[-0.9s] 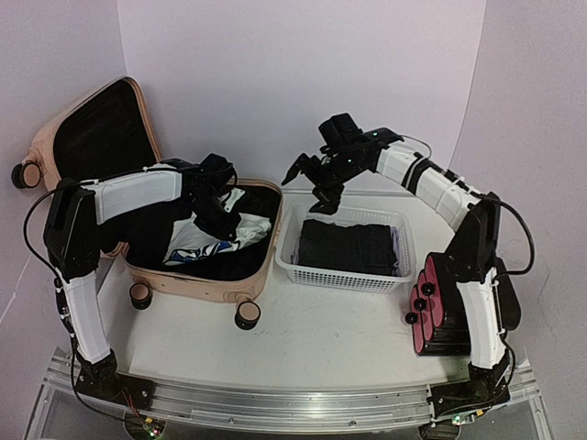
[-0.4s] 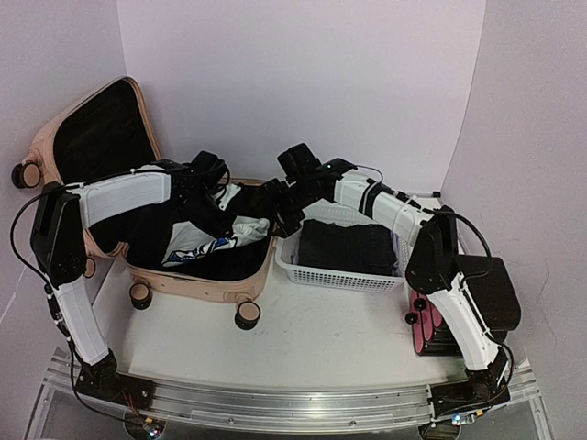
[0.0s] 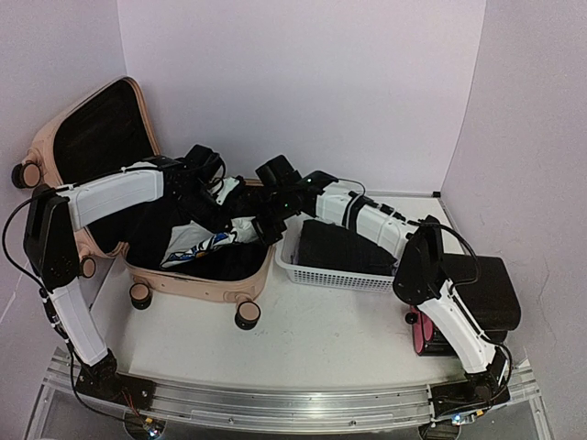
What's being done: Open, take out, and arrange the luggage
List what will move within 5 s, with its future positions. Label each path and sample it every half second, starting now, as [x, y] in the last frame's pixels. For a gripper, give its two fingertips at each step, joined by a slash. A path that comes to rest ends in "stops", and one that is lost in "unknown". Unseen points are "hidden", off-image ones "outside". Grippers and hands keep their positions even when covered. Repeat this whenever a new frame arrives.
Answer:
white shirt with blue print: [209, 239] [207, 240] [206, 241] [203, 244] [202, 245] [233, 235] [284, 229] [310, 231] [329, 235] [342, 237] [346, 239]
robot's left gripper: [229, 229]/[230, 230] [229, 231]/[231, 232] [229, 233]/[230, 234] [226, 236]/[232, 239] [207, 226]/[221, 235] [201, 226]/[215, 235] stops
robot's right gripper: [240, 212]/[255, 242] [242, 217]/[252, 244] [244, 225]/[250, 239] [243, 228]/[244, 229] [237, 219]/[238, 220] [253, 203]/[254, 204] [322, 211]/[323, 211] [355, 215]/[356, 216] [372, 227]/[374, 227] [380, 231]/[381, 232] [384, 235]/[397, 237]

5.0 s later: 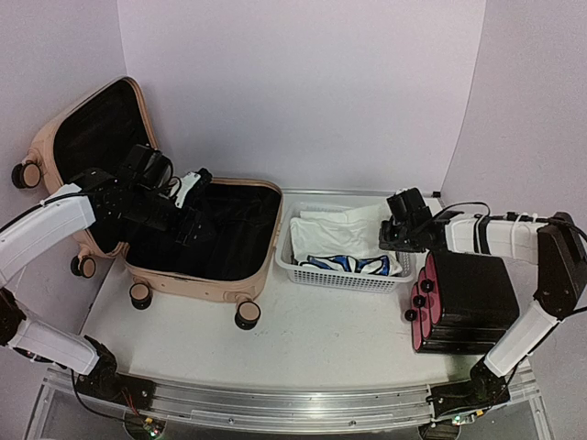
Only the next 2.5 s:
robot's left gripper: [200, 229]/[214, 236] [198, 228]/[212, 233] [197, 233]/[212, 237] [198, 234]/[213, 238] [170, 211]/[195, 219] [96, 127]/[128, 131]
robot's right gripper: [384, 235]/[397, 237] [379, 230]/[401, 226] [318, 258]/[320, 258] [305, 254]/[314, 255] [364, 215]/[398, 211] [491, 176]/[527, 173]

